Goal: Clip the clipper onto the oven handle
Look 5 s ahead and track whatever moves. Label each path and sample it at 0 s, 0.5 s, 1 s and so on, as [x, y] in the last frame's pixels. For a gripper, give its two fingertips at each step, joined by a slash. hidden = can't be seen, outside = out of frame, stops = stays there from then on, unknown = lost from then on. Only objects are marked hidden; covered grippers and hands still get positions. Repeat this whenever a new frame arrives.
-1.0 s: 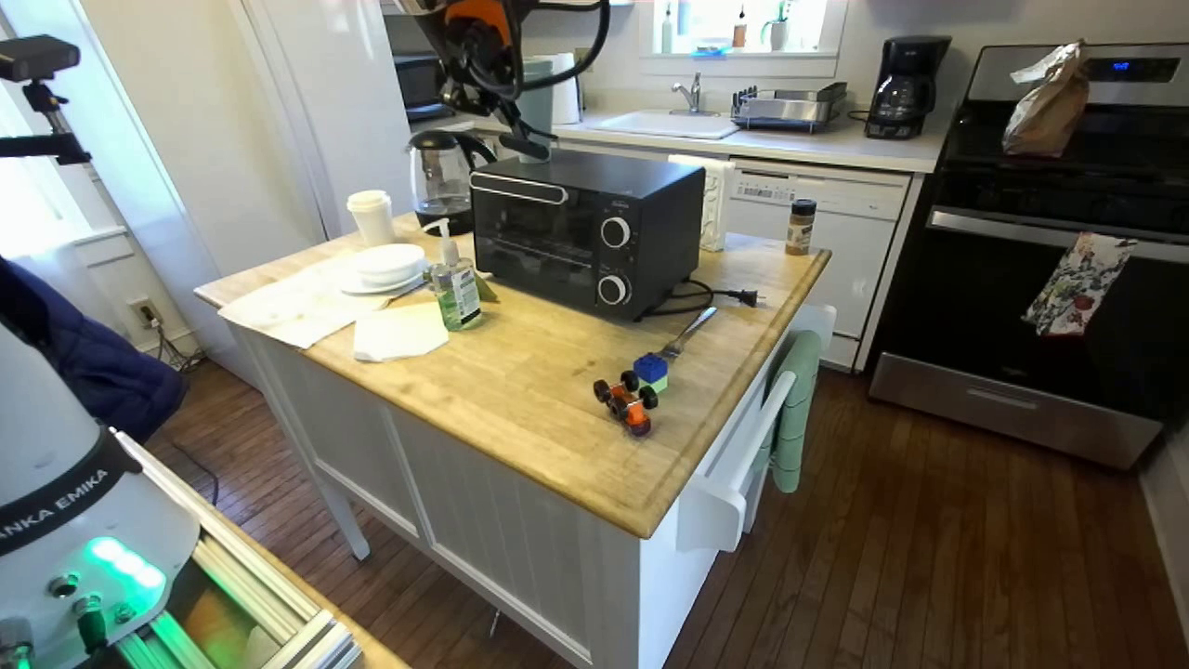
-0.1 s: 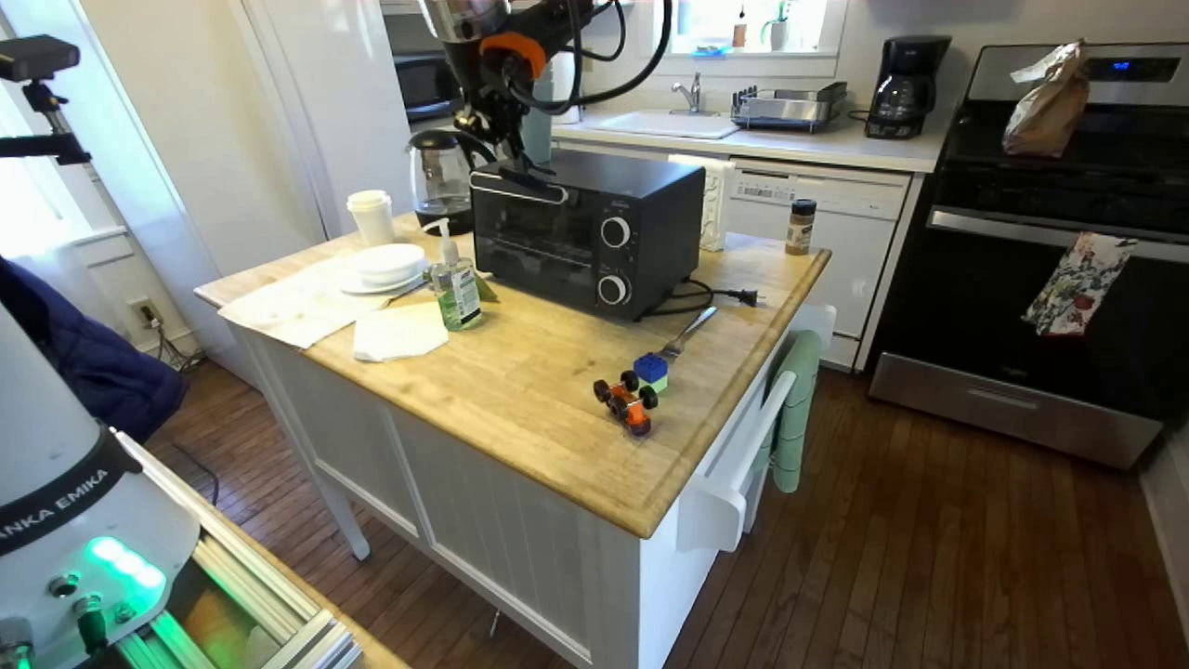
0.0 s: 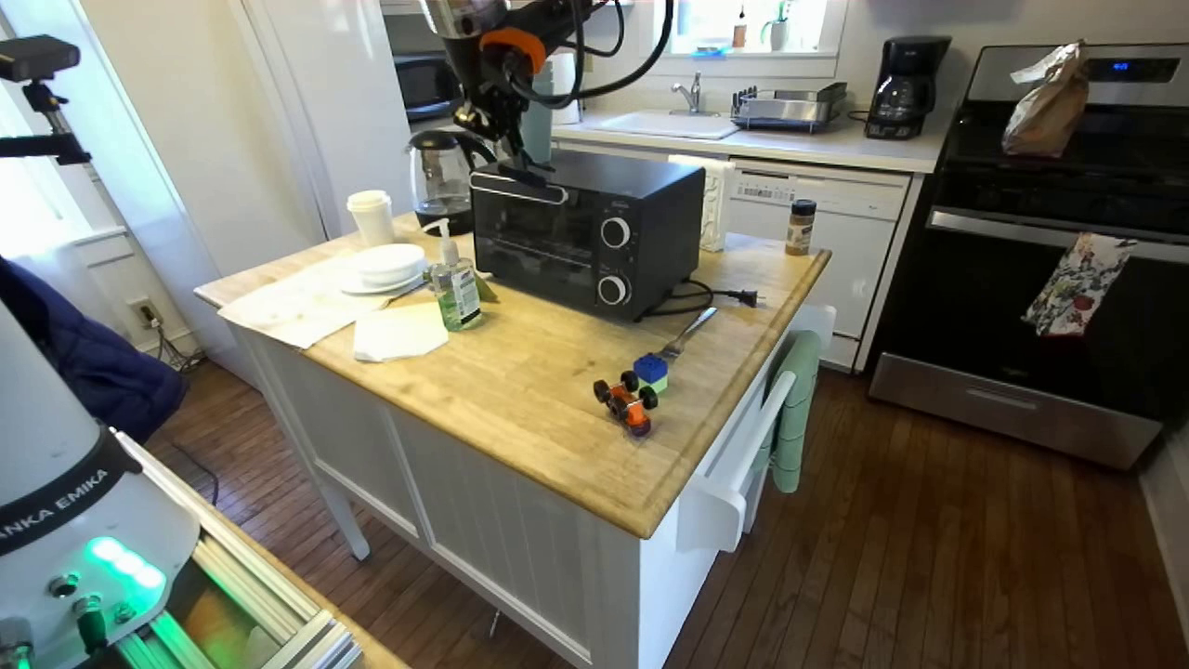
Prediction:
gripper: [514, 149]/[510, 154] [518, 147]/[514, 151] [520, 153]/[516, 157] [520, 161]/[515, 165] [522, 164]/[518, 168] [527, 166]/[523, 170] [529, 168]/[525, 173] [534, 163]/[522, 177] [538, 140]/[508, 173] [548, 83]/[506, 123] [547, 53]/[491, 89]

